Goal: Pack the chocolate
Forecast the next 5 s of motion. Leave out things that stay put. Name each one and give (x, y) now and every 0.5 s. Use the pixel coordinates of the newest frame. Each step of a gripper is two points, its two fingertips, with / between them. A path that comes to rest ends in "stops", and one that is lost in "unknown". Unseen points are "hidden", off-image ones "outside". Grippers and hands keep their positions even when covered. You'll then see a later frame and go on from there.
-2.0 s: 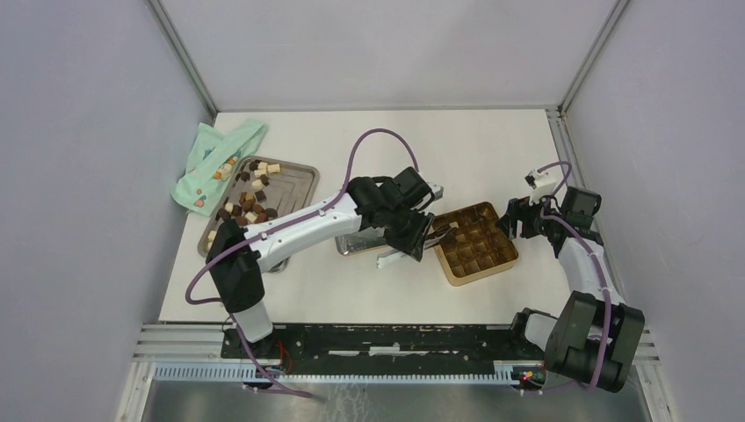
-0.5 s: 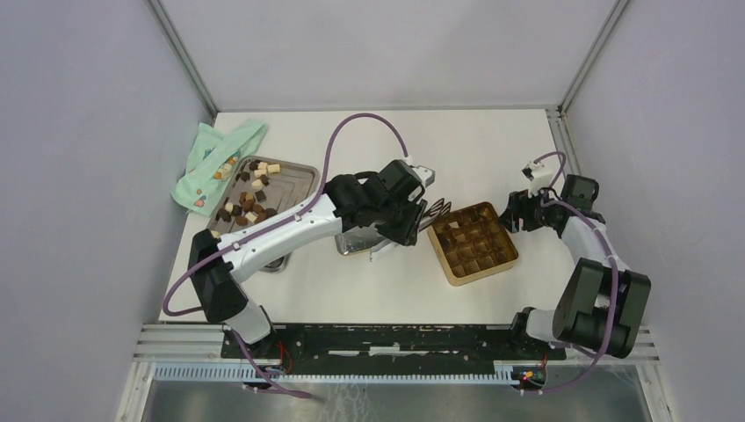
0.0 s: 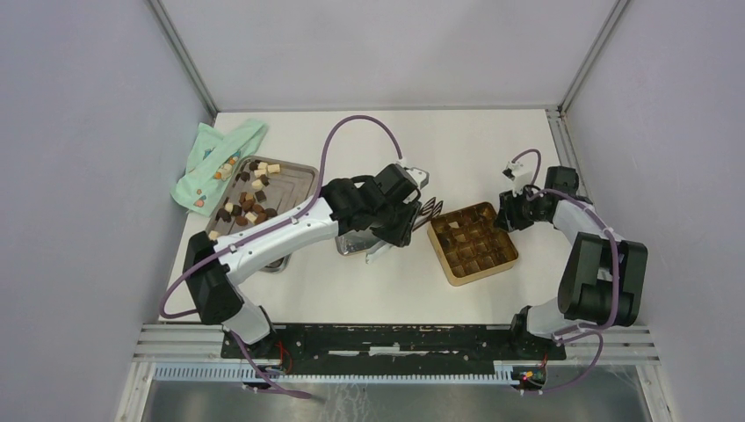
metal tongs with white handle: (405, 230) (402, 227) (396, 222) (388, 216) (347, 209) (295, 201) (278, 198) (263, 196) (256, 195) stops
gold compartment chocolate box: (474, 244) (481, 246) (482, 229) (475, 231) stops
dark round chocolate: (445, 238) (455, 249) (453, 236) (447, 234) stops
robot's left gripper: (399, 237)/(408, 241) (396, 234)/(406, 238) (389, 227)/(399, 232) (383, 218)/(393, 222) (359, 216)/(369, 219) (299, 213)/(310, 213) (256, 213)/(267, 210) stops
robot's right gripper: (494, 223)/(503, 219) (499, 218)/(499, 218) (504, 198)/(504, 198) (499, 201)/(499, 201) (503, 216)/(504, 216) (495, 212)/(517, 209) stops

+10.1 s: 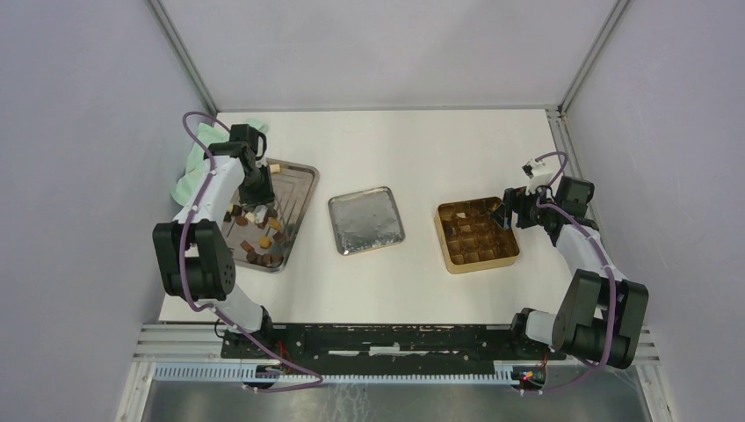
metal tongs with white handle: (260, 192) (257, 189) (262, 192) (305, 209) (383, 226) (410, 232) (410, 231) (411, 228) (417, 223) (422, 222) (424, 234)
gold compartment chocolate box: (477, 235) (477, 235) (477, 235) (477, 235) (477, 235) (477, 235) (477, 235) (485, 235) (488, 223) (479, 234) (477, 240)
robot's left gripper: (262, 212)/(271, 210) (260, 209)/(269, 207) (263, 204)/(272, 202) (310, 213)/(317, 211) (384, 236)/(390, 237) (406, 240)/(413, 242) (406, 240)/(413, 242) (408, 240)/(414, 242) (414, 234)/(420, 236) (418, 231)/(424, 233) (420, 244)/(427, 248)
robot's right gripper: (492, 214)/(513, 208) (491, 214)/(512, 208) (491, 214)/(512, 208) (488, 213)/(509, 206) (496, 214)/(518, 206) (505, 209)/(519, 205) (502, 217)/(509, 215) (507, 214)/(507, 214) (513, 190)/(513, 190) (503, 209)/(503, 209) (495, 217)/(504, 215)

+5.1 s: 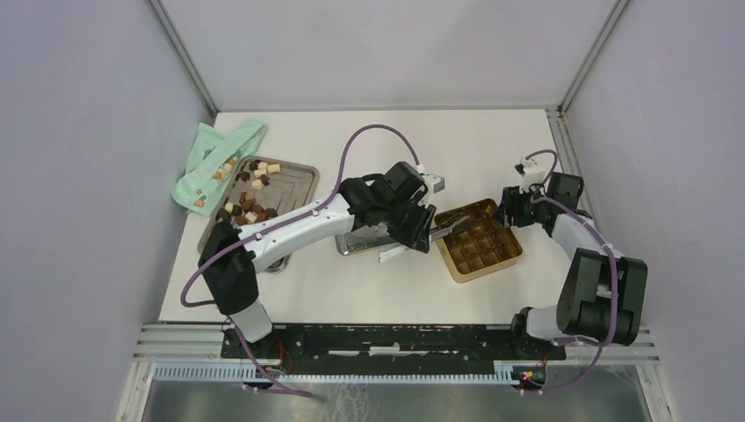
metal tongs with white handle: (424, 238) (426, 239) (426, 239) (420, 234) (386, 213) (331, 198) (303, 198) (274, 194) (265, 202) (262, 217) (262, 224)
robot's left gripper: (420, 246)/(427, 250) (423, 246)/(430, 250) (421, 246)/(430, 251) (421, 245)/(430, 249) (378, 218)/(388, 221) (327, 205)/(337, 206) (298, 205)/(309, 204) (269, 201)/(280, 198) (265, 209)/(276, 205) (266, 232)/(276, 228) (266, 245)/(277, 241)

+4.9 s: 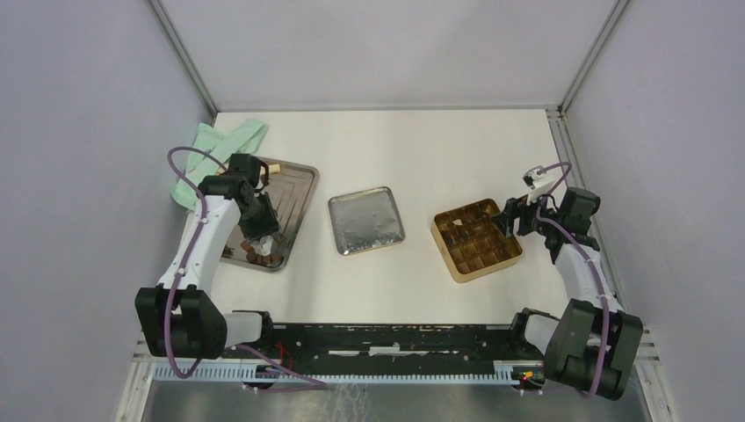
metal tongs with white handle: (262, 224) (263, 226) (264, 227) (263, 225) (263, 224) (264, 219) (280, 211) (301, 201) (347, 201) (405, 214) (444, 233)
robot's left gripper: (266, 243)/(277, 238) (267, 246)/(278, 241) (268, 247)/(278, 243) (268, 244)/(278, 241) (268, 243)/(277, 239) (270, 238)/(279, 234) (272, 232)/(282, 228) (289, 215)/(297, 211) (352, 209)/(360, 207) (405, 225)/(413, 225) (449, 245)/(457, 247)
robot's right gripper: (492, 217)/(510, 208) (491, 217)/(510, 208) (491, 217)/(510, 208) (491, 217)/(510, 208) (491, 217)/(510, 208) (491, 217)/(510, 208) (491, 217)/(510, 208) (491, 217)/(510, 209) (500, 215)/(520, 209) (521, 211)/(543, 211) (521, 213)/(544, 213)

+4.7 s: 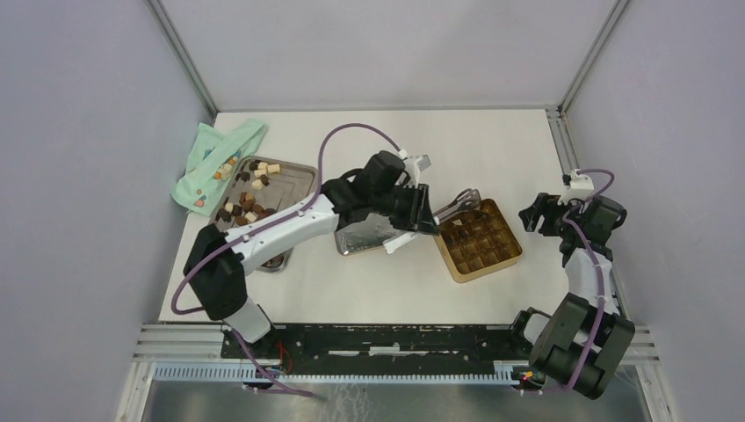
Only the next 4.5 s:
metal tongs with white handle: (432, 220) (454, 243) (452, 241) (450, 237) (450, 236) (450, 234) (450, 233) (379, 206) (292, 207) (274, 217)
robot's left gripper: (431, 232)/(439, 233) (450, 251)/(458, 254) (445, 246)/(454, 250) (444, 244)/(453, 248) (445, 244)/(453, 247) (446, 242)/(455, 246) (445, 241)/(454, 245) (370, 205)/(379, 207) (288, 218)/(298, 216) (272, 232)/(281, 229)

